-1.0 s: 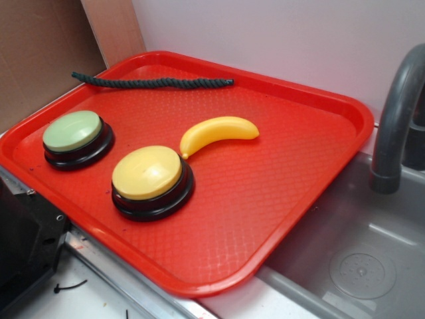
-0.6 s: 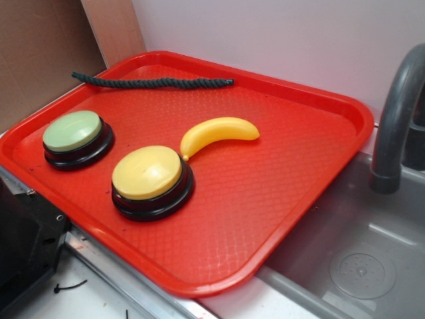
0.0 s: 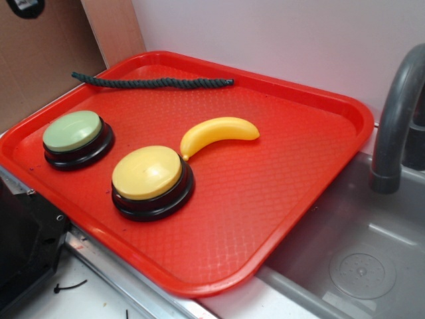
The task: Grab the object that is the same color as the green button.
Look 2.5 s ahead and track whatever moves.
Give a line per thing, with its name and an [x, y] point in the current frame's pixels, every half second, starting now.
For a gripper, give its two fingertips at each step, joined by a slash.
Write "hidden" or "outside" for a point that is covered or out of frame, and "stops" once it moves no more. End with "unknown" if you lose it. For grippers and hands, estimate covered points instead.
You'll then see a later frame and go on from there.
robot's right gripper: outside/[42, 9] [84, 13]/[78, 35] [128, 43]/[116, 63] [151, 77]/[143, 94] [156, 81]/[151, 98] [155, 88]/[152, 97]

